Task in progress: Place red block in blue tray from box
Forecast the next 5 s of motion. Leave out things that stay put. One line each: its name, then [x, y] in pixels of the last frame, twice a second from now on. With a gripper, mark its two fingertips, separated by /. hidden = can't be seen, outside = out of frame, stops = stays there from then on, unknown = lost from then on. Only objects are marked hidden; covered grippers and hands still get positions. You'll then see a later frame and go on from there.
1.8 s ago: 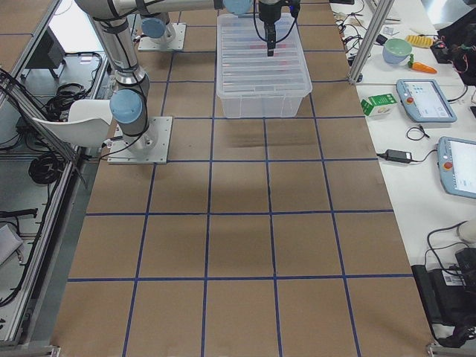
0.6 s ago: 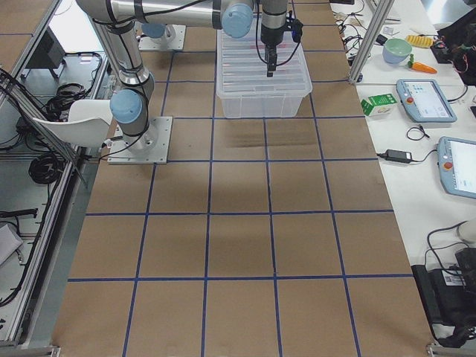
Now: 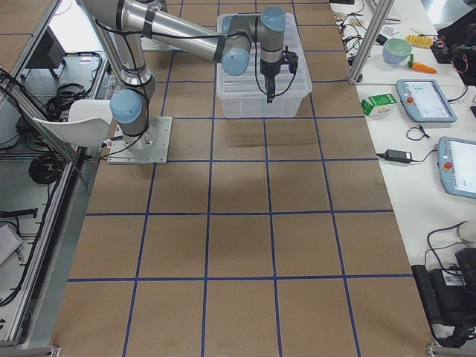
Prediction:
clear plastic box lid: [263, 53] [263, 53] [263, 59] [263, 68] [263, 76] [263, 84] stops
robot's left gripper: outside outside outside outside outside outside [263, 12]/[262, 21] [266, 26]/[265, 34] [267, 34]/[266, 42] [268, 41]/[267, 49] [270, 44]/[269, 52]
robot's right gripper: [268, 86]/[270, 101] [270, 91]/[272, 107] [272, 100]/[275, 116] [274, 111]/[277, 128] [273, 123]/[277, 140] [271, 131]/[276, 149] [271, 130]/[276, 148] [278, 112]/[283, 132] [270, 85]/[276, 106] [271, 63]/[273, 82] [270, 37]/[271, 54]

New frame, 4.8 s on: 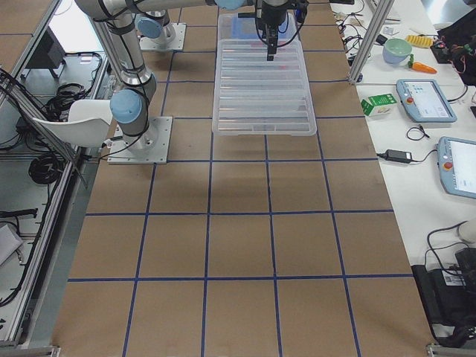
robot's left gripper: [269, 43]/[268, 51] [272, 46]/[270, 54] [273, 49]/[271, 55] [273, 50]/[272, 53] [274, 44]/[274, 48] [272, 33]/[272, 37] [269, 11]/[268, 14] outside [259, 2]/[260, 4] [258, 14]/[257, 16] [258, 17]/[257, 19]
robot's right gripper: [270, 42]/[270, 59] [271, 36]/[273, 51] [268, 37]/[270, 53] [265, 38]/[267, 53] [262, 39]/[264, 55] [260, 43]/[261, 59] [260, 43]/[261, 59] [260, 43]/[262, 59] [270, 58]/[274, 74] [271, 98]/[277, 118] [271, 130]/[276, 151]

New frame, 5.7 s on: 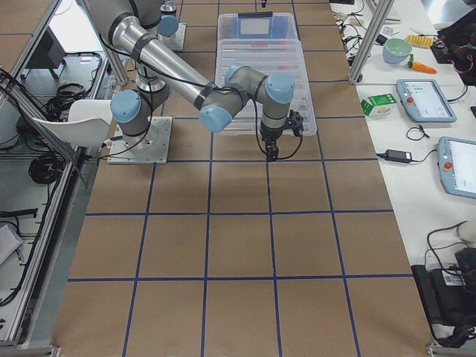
clear plastic box lid: [263, 86] [263, 77] [263, 68] [263, 55] stops
robot's left gripper: outside/[264, 5] outside outside outside outside outside stops
robot's right gripper: [266, 141]/[270, 161] [268, 131]/[272, 150] [271, 115]/[273, 133] [273, 102]/[275, 118] [273, 97]/[275, 113] [279, 87]/[282, 104] [265, 60]/[267, 77] [258, 40]/[259, 55] [256, 35]/[257, 50] stops

